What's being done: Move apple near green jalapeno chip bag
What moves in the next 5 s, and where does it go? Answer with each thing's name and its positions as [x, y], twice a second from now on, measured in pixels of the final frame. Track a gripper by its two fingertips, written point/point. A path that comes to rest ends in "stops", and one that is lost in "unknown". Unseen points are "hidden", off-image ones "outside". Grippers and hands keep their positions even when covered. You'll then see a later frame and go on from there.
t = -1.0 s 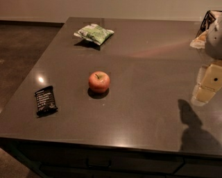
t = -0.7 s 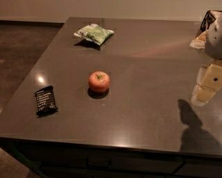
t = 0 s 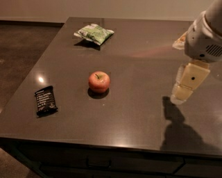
red apple: [99, 82] [99, 82] [99, 82] [99, 82] [99, 82] [99, 82] [99, 82] [100, 79] [102, 72] [102, 59] [103, 46]
robot gripper: [177, 102]/[174, 46] [152, 100]/[153, 47] [128, 96]/[136, 47] [116, 96]/[124, 51] [104, 97]/[113, 55] [96, 97]/[104, 61] [96, 95]/[102, 70] [97, 90]/[101, 72] [98, 81]/[103, 66] [97, 67]/[104, 54] [96, 52]/[105, 42]

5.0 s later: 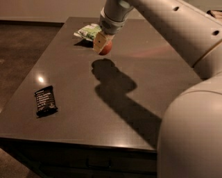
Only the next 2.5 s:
red apple: [103, 46] [102, 46] [102, 47] [101, 50] stops
robot gripper: [96, 52]/[105, 42] [96, 52]/[105, 43] [95, 53]/[105, 44] [95, 55]/[104, 47] stops

